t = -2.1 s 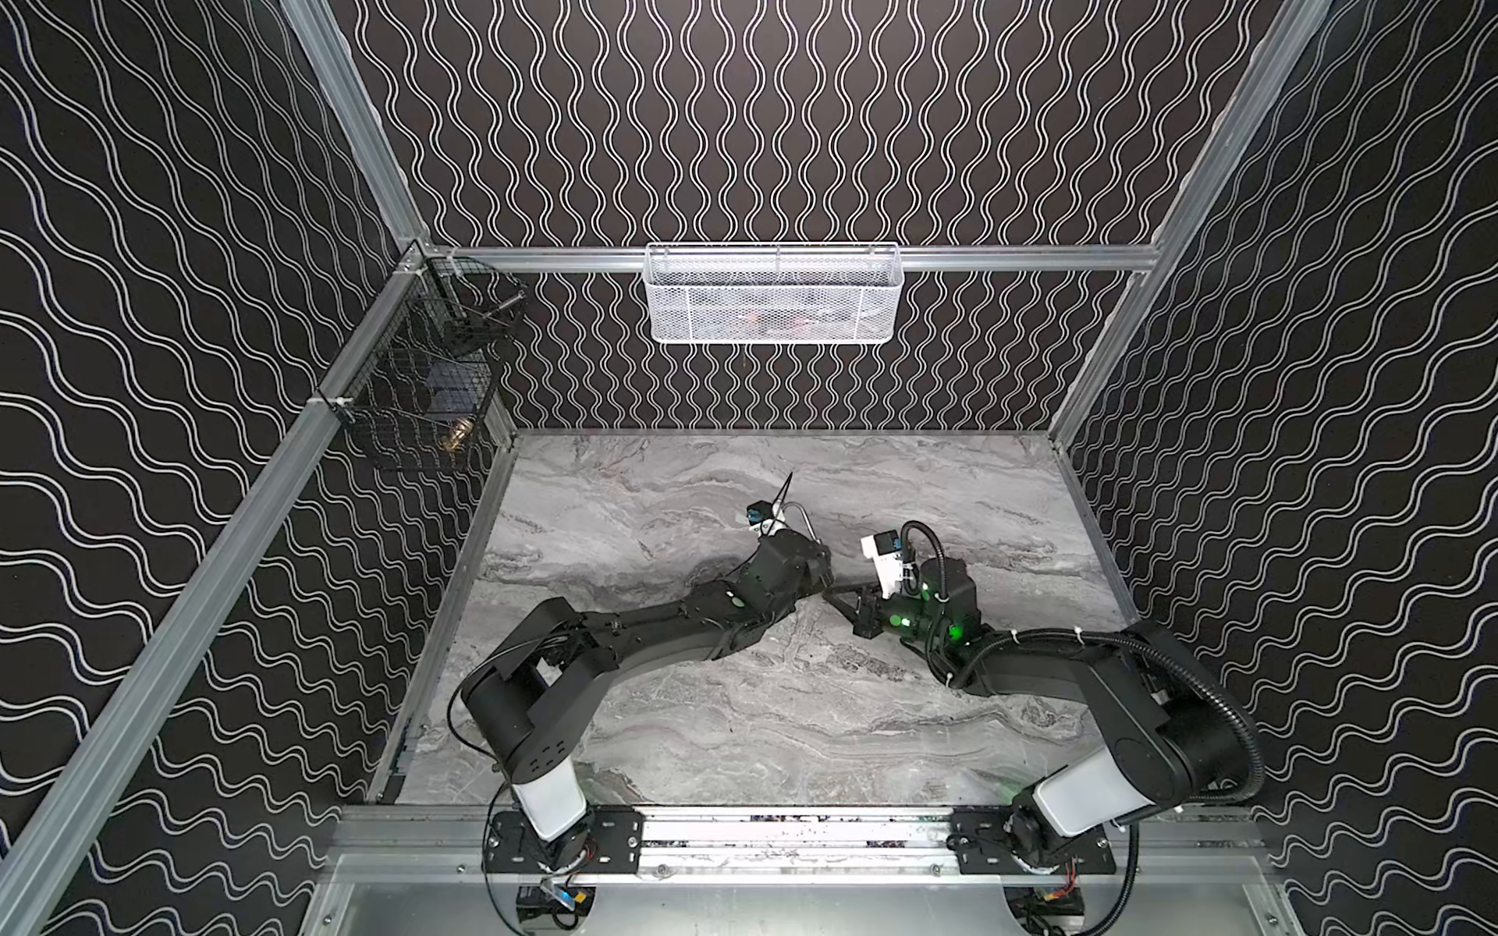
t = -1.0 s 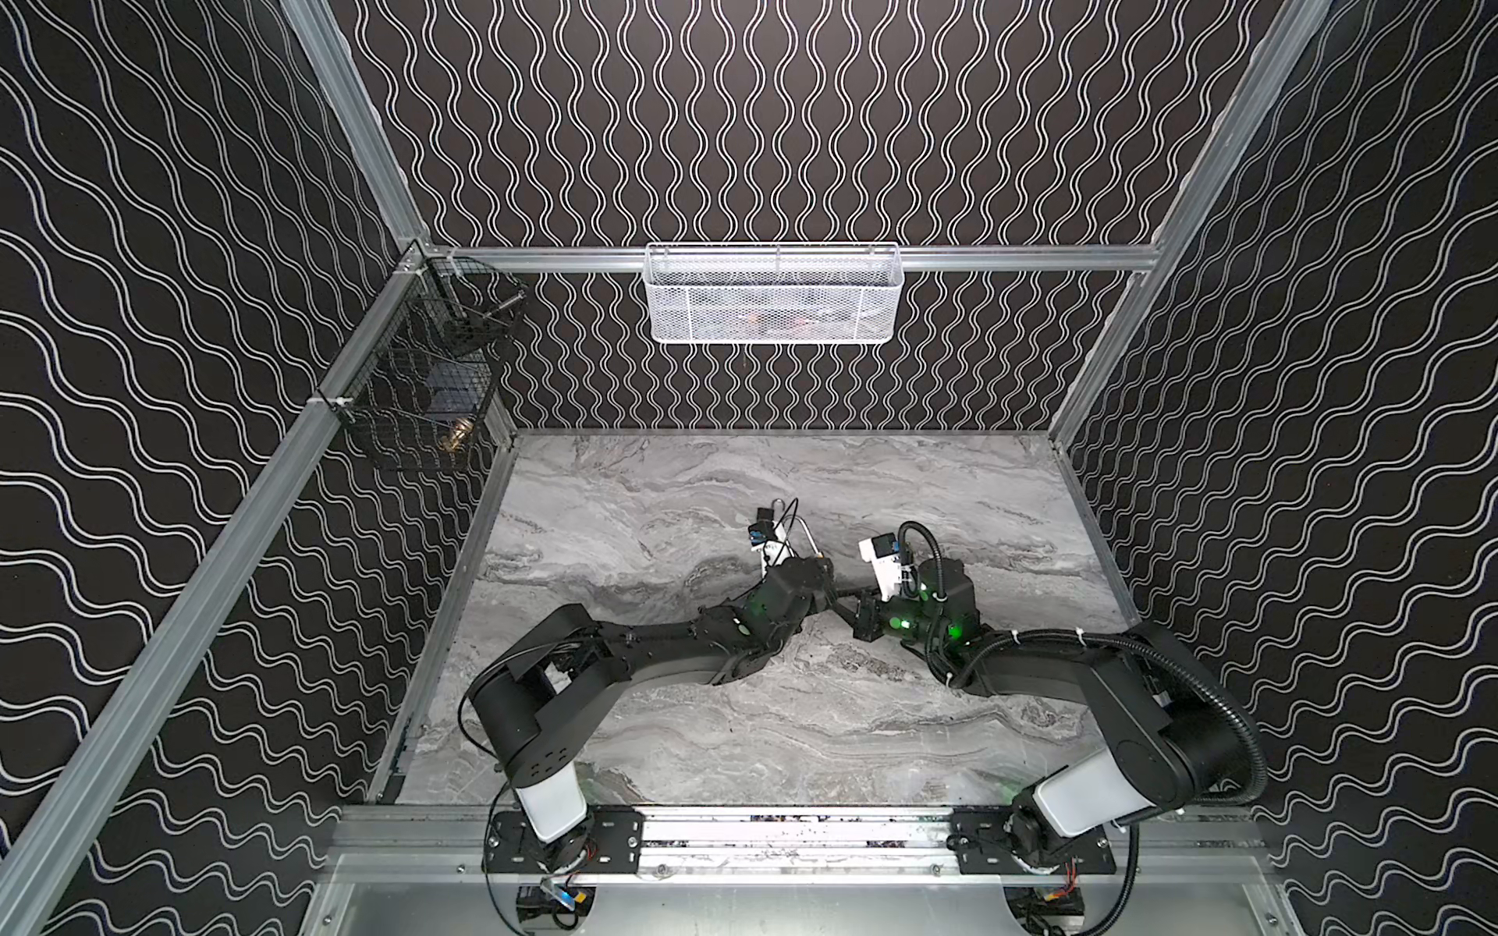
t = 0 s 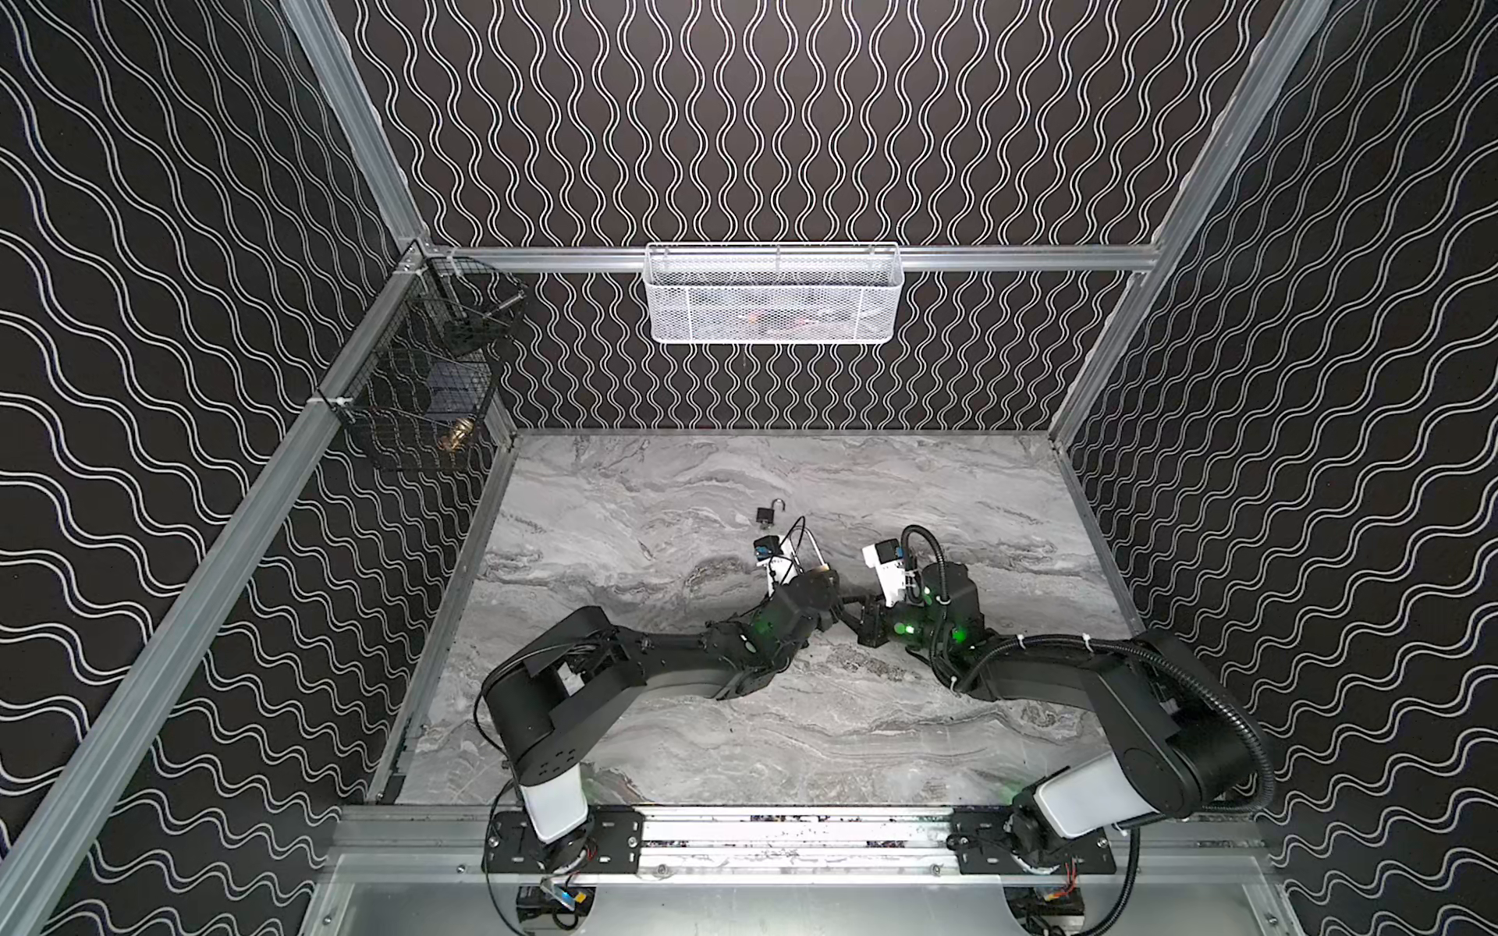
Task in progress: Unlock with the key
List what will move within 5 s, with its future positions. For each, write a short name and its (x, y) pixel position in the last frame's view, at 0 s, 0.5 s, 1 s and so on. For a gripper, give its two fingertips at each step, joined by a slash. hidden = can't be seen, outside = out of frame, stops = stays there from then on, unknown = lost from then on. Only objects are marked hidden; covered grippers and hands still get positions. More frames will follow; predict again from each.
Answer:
brass padlock with long shackle: (817, 569) (816, 574) (813, 575) (808, 559) (819, 564) (824, 566) (825, 566) (838, 570) (855, 576) stops
robot's left gripper: (810, 586)/(837, 576) (814, 594)/(840, 583) (804, 596)/(830, 583) (798, 572)/(822, 558) (820, 589)/(841, 573) (831, 591)/(851, 574) (831, 593)/(851, 577) (795, 588)/(835, 569) (817, 577)/(847, 593) (838, 570)/(854, 580) (862, 575)/(867, 579)
robot's right gripper: (830, 602)/(830, 602) (834, 605)/(834, 605) (838, 590)/(844, 587) (831, 594)/(852, 582) (828, 597)/(844, 587) (831, 592)/(839, 587) (834, 593)/(839, 591) (851, 593)/(855, 591) stops

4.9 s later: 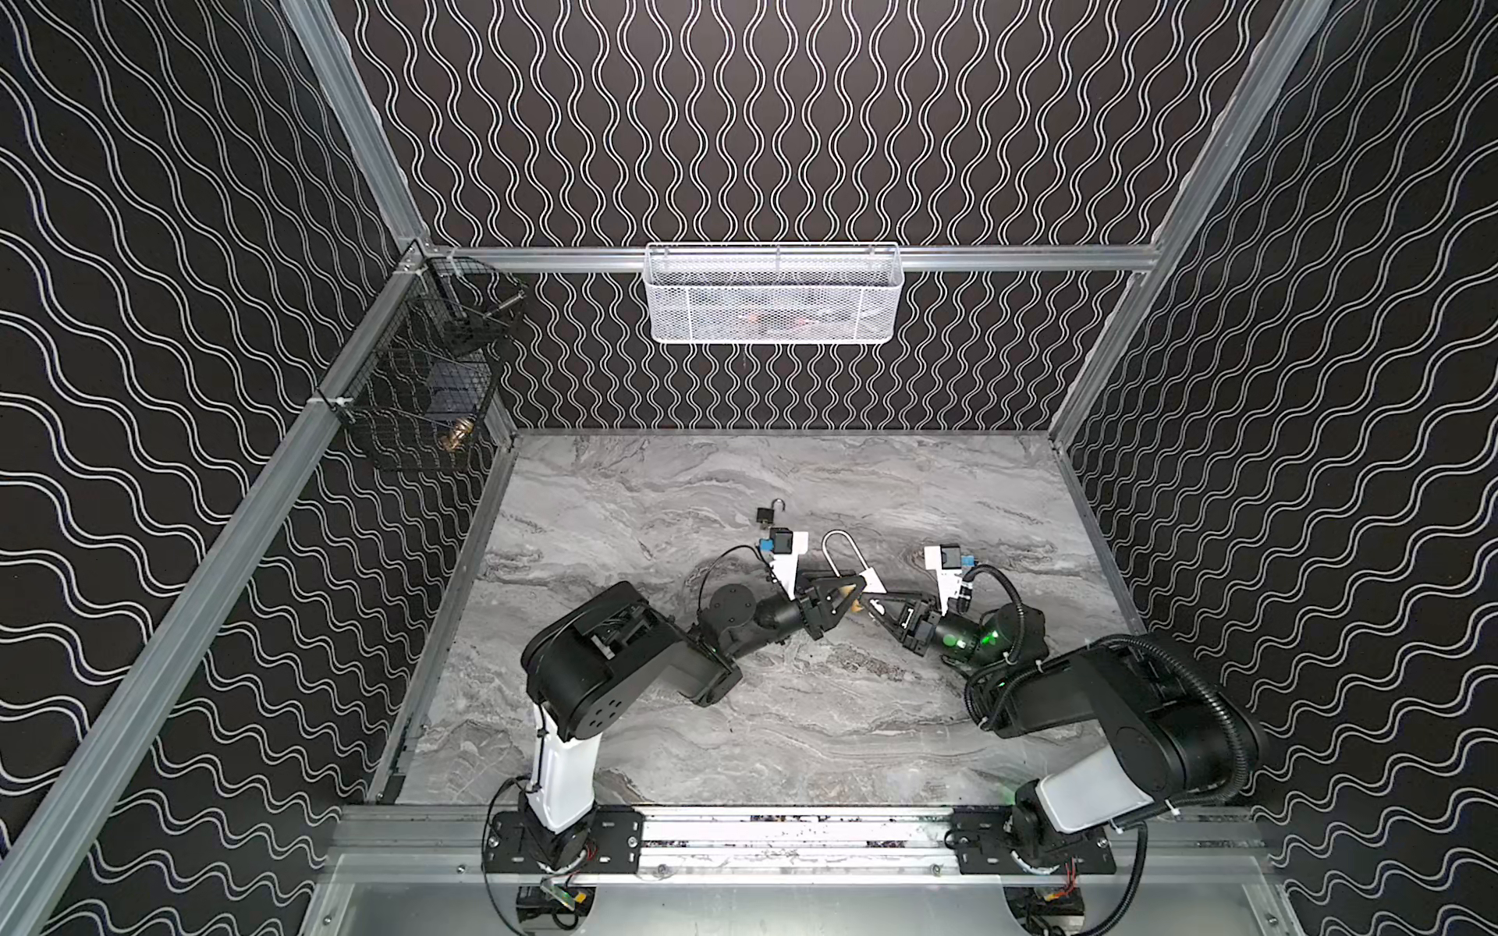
brass padlock with long shackle: (857, 576) (859, 576) (859, 583) (855, 582) (858, 581) (863, 585) (829, 568) (804, 558) (798, 558) (808, 566) (814, 571)
small silver key: (873, 606) (871, 608) (868, 615) (866, 615) (869, 616) (873, 618) (844, 602) (820, 592) (810, 587) hidden hidden
robot's left gripper: (857, 575)/(865, 581) (866, 574)/(868, 576) (863, 578)/(865, 580) (859, 577)/(861, 579) (866, 580)/(871, 584) (873, 581)/(877, 585) (844, 572)/(847, 574) (803, 545)/(809, 545) (802, 557)/(809, 556) (815, 567)/(822, 567) (820, 565)/(827, 564)
robot's right gripper: (862, 595)/(862, 593) (864, 592)/(865, 589) (866, 594)/(868, 587) (867, 593)/(868, 590) (869, 595)/(870, 592) (874, 596)/(875, 593) (879, 593)/(886, 582) (833, 601)/(850, 577) (807, 613)/(825, 594) (812, 609)/(826, 596) (818, 604)/(826, 597)

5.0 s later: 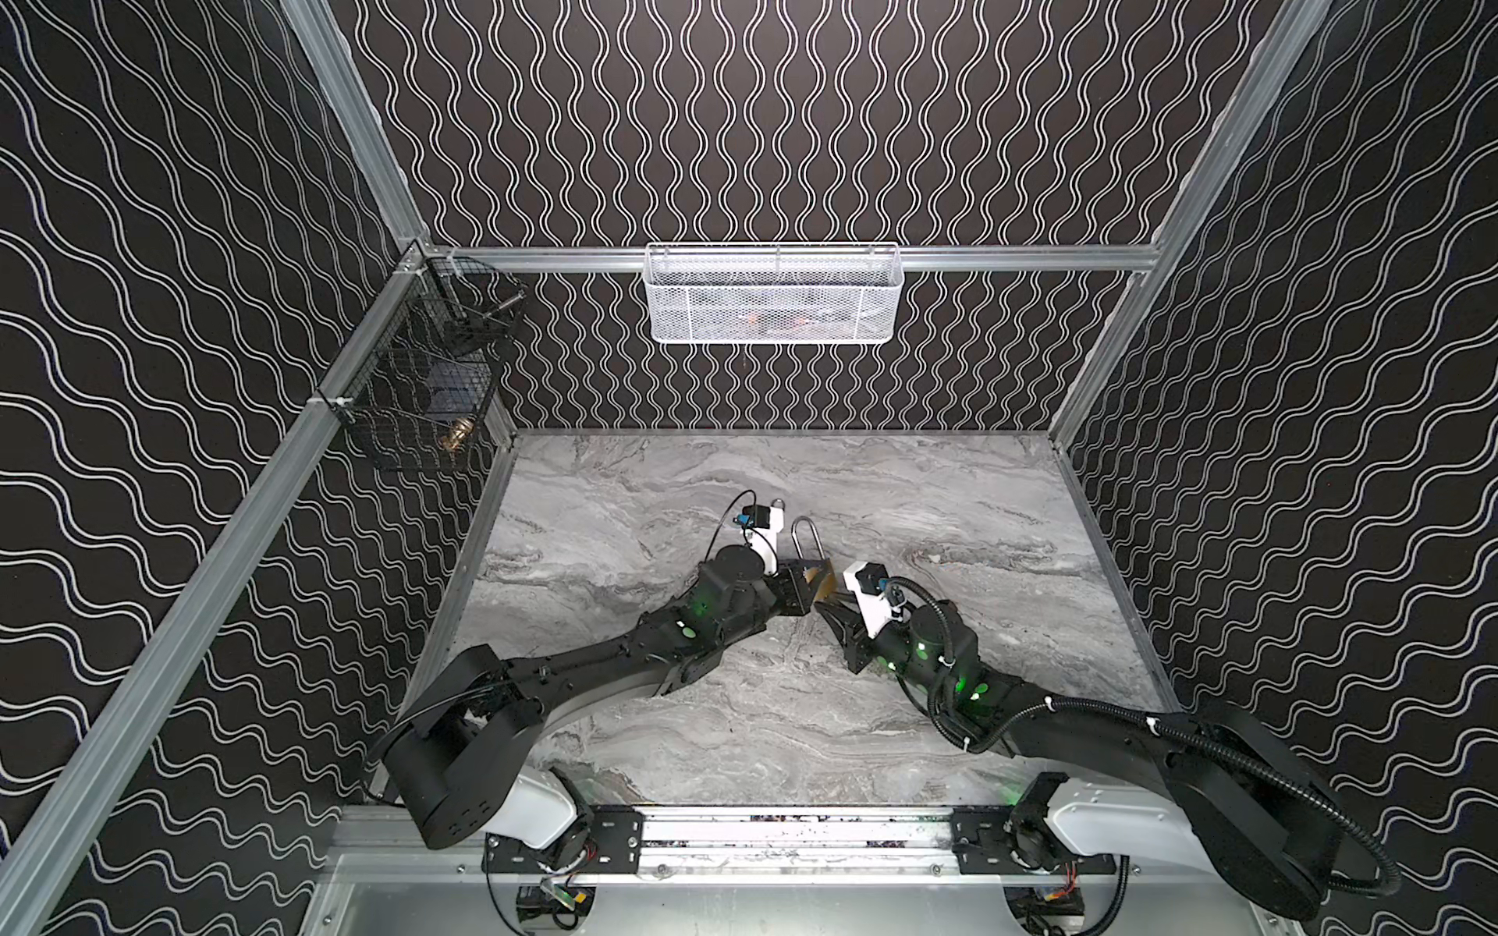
brass padlock with long shackle: (814, 571) (814, 569) (812, 567) (794, 557) (797, 596) (809, 624) (826, 641) (837, 647) (842, 644) stops
small silver key: hidden hidden hidden (801, 590) (799, 634) (807, 664) (822, 679) (832, 684) (838, 681) stops
robot's left gripper: (820, 565)/(827, 564) (818, 567)/(825, 566) (820, 567)/(827, 566) (804, 553)/(811, 553) (797, 596)/(803, 599) (816, 626)/(820, 630) (839, 647)/(843, 652) (842, 649)/(846, 654) (844, 652)/(851, 662) (849, 659)/(858, 671) (841, 650)/(844, 653)
robot's right gripper: (818, 604)/(826, 597) (818, 604)/(824, 598) (819, 604)/(824, 600) (818, 614)/(842, 593) (844, 605)/(872, 579) (839, 618)/(853, 588) (842, 606)/(845, 599) (845, 602)/(846, 600) (854, 598)/(854, 596) stops

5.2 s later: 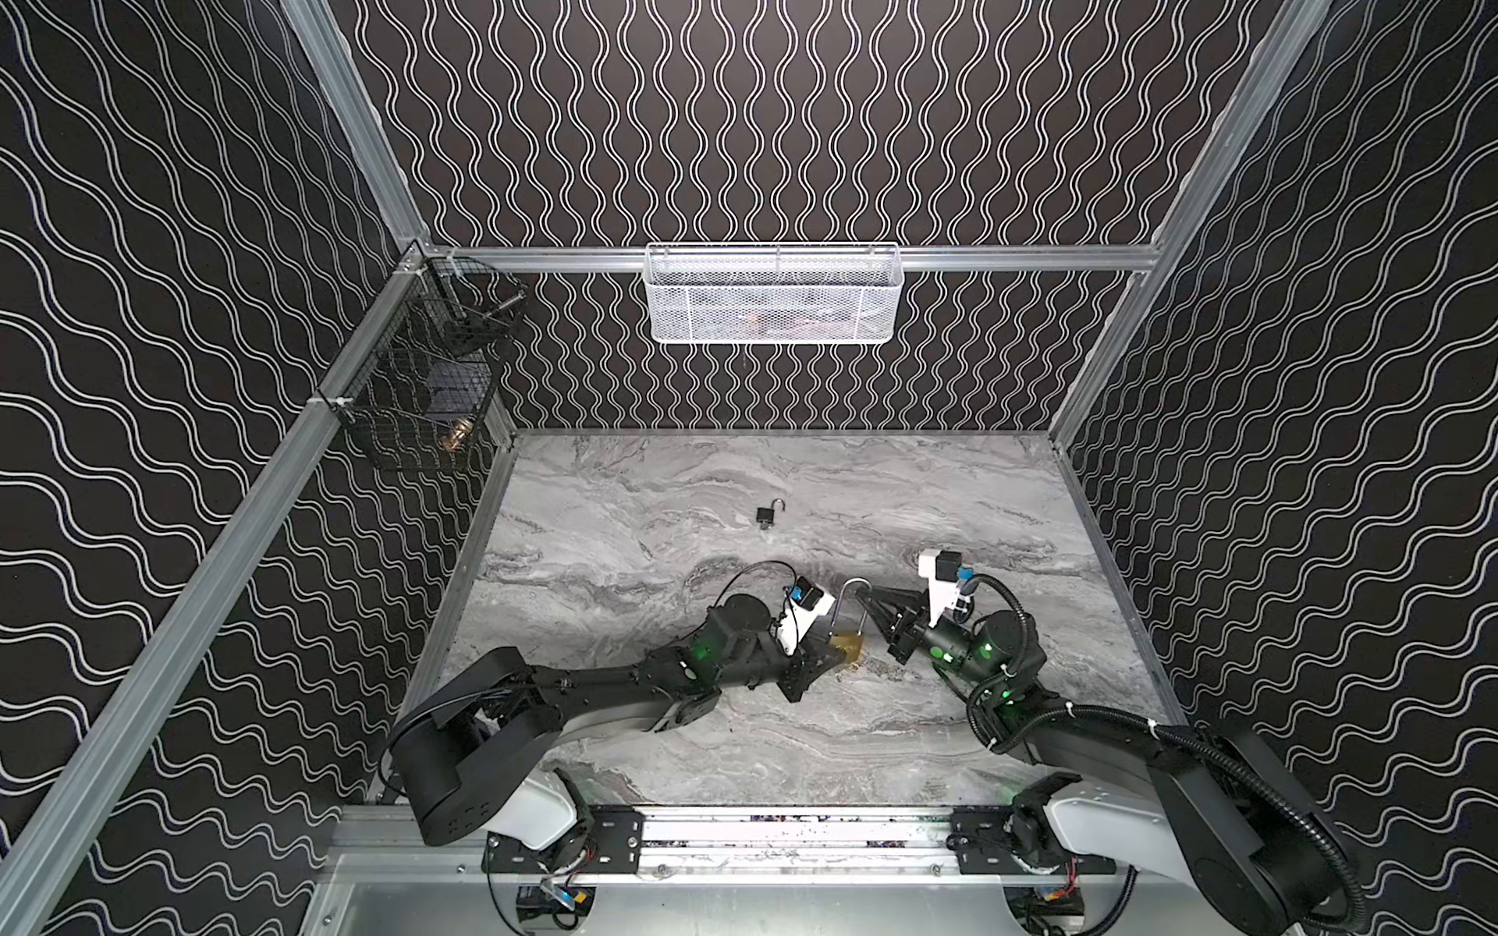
robot's right gripper: (859, 590)/(862, 587) (879, 592)/(904, 577) (871, 593)/(882, 582) (859, 604)/(861, 591) (857, 605)/(859, 592) (860, 591)/(864, 578) (863, 587)/(875, 577) (855, 601)/(860, 586) (855, 608)/(858, 590) (851, 613)/(851, 594) (851, 598)/(856, 580)

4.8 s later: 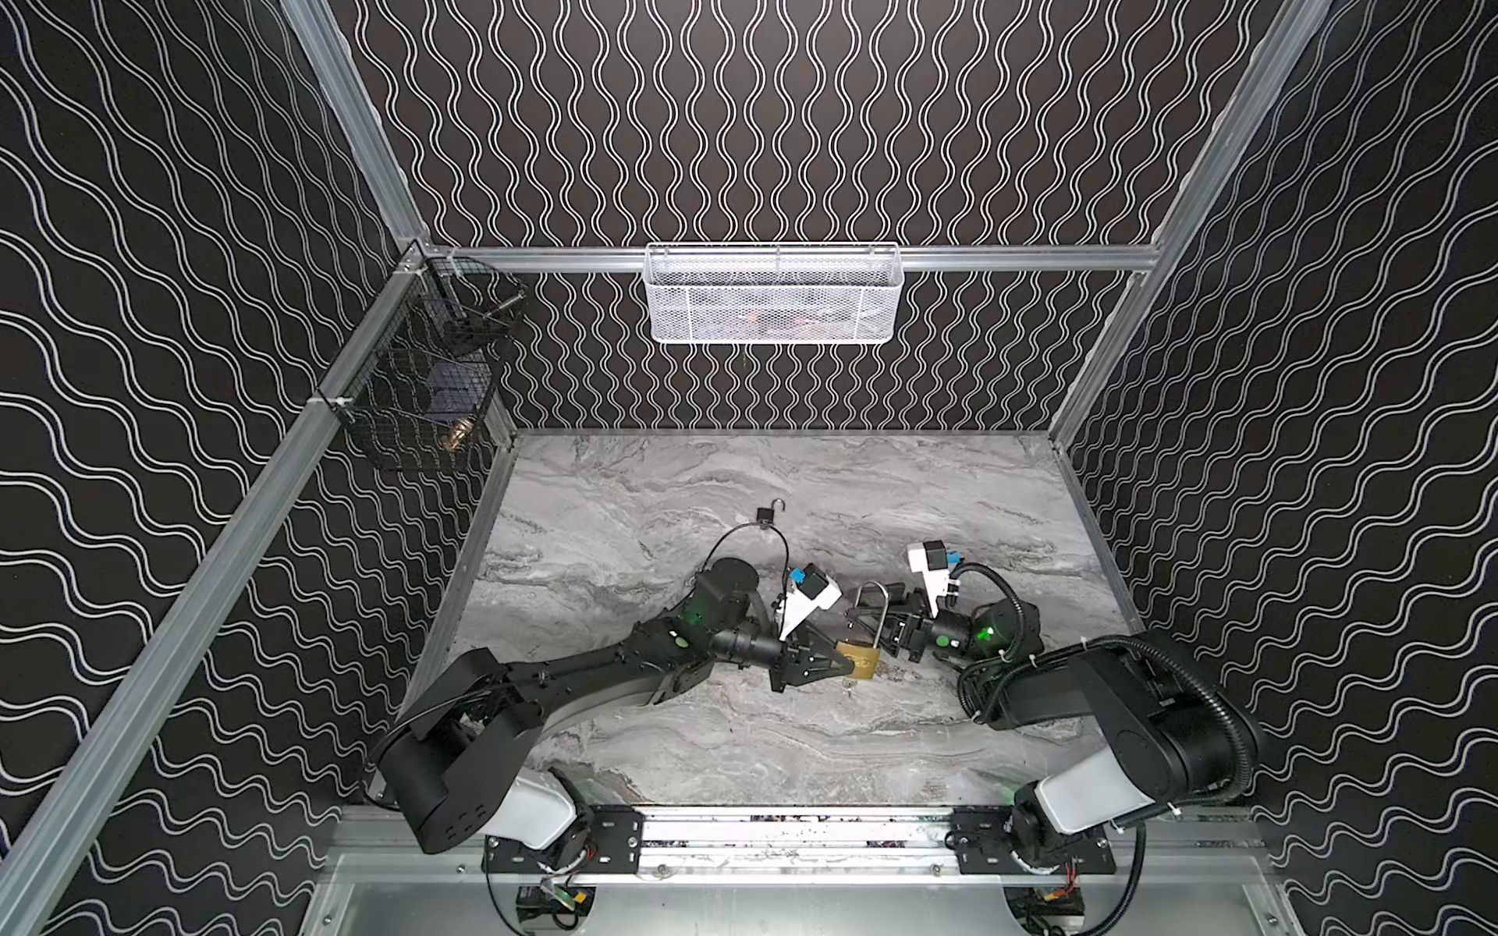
brass padlock with long shackle: (861, 641) (848, 621) (851, 625) (855, 634) (846, 622) (826, 604) (794, 555) (737, 517) (714, 519) stops
small silver key: (852, 681) (838, 658) (841, 665) (843, 673) (831, 659) hidden hidden (733, 555) (714, 550) stops
robot's left gripper: (850, 661)/(852, 665) (835, 638)/(838, 642) (841, 649)/(844, 654) (847, 658)/(848, 662) (833, 638)/(836, 642) (811, 621)/(815, 625) (779, 577)/(784, 579) (730, 536)/(735, 536) (710, 531)/(714, 530) (702, 533)/(705, 531) (698, 534)/(701, 531)
robot's right gripper: (848, 612)/(849, 593) (851, 580)/(867, 566) (848, 606)/(858, 587) (848, 600)/(855, 576) (842, 581)/(864, 567) (845, 580)/(876, 569) (858, 597)/(894, 577) stops

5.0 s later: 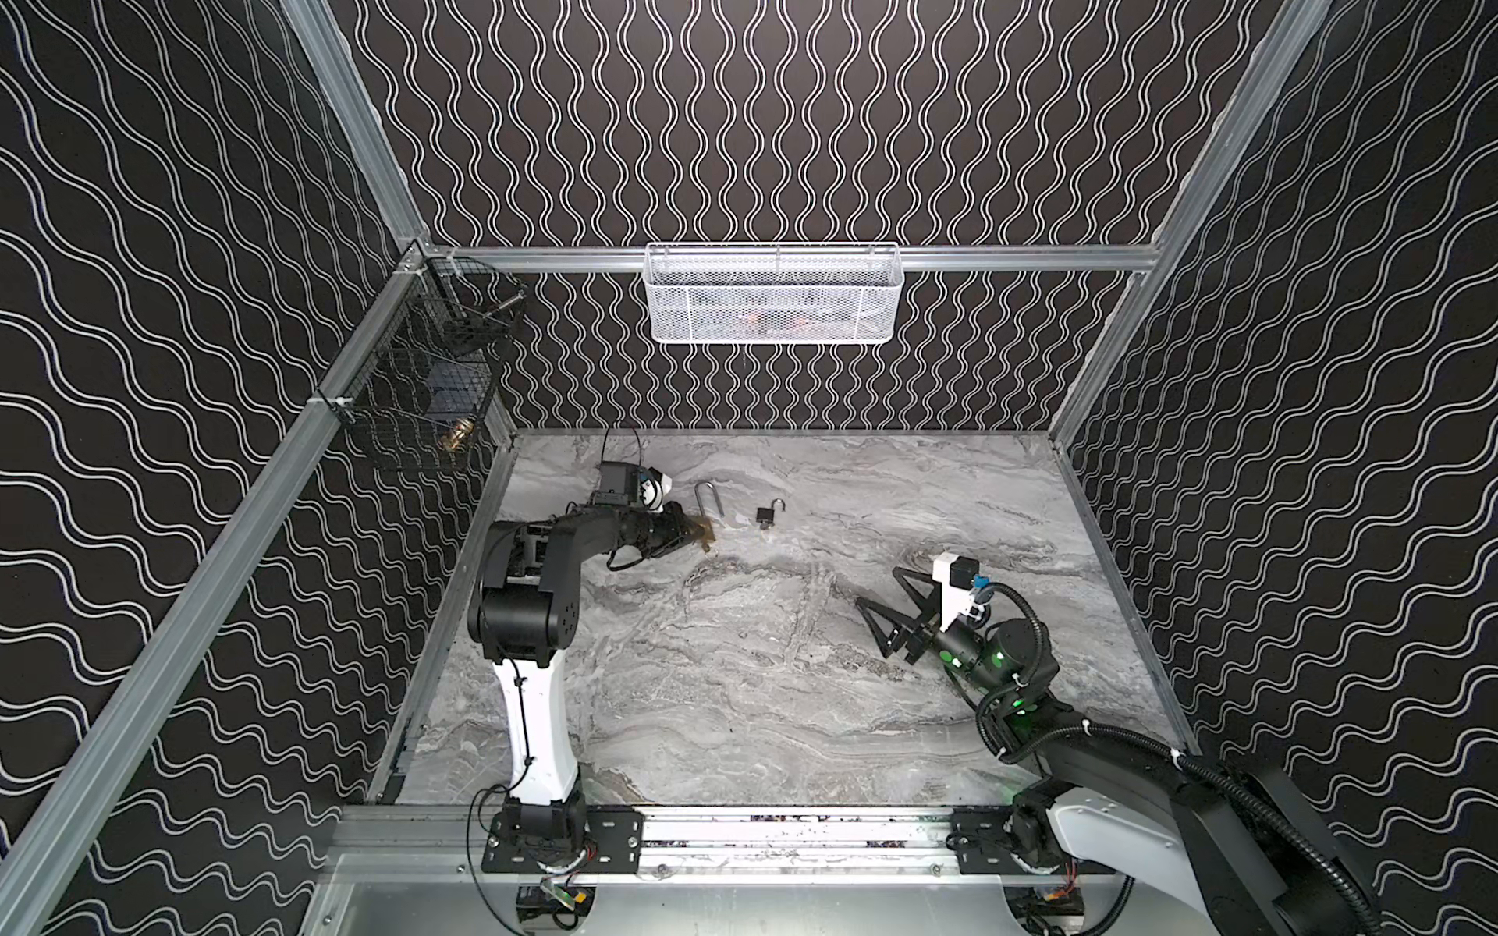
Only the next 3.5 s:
robot's left gripper: (698, 534)/(701, 531) (680, 540)/(697, 531) (664, 544)/(709, 533) (597, 583)/(657, 585) (560, 590)/(618, 587) (571, 564)/(627, 562) stops
robot's right gripper: (859, 601)/(893, 571) (858, 601)/(892, 571) (866, 589)/(904, 566) (984, 572)/(1042, 587) (993, 594)/(1059, 614) (985, 573)/(1051, 581) (979, 543)/(1038, 547) (968, 553)/(1024, 555)

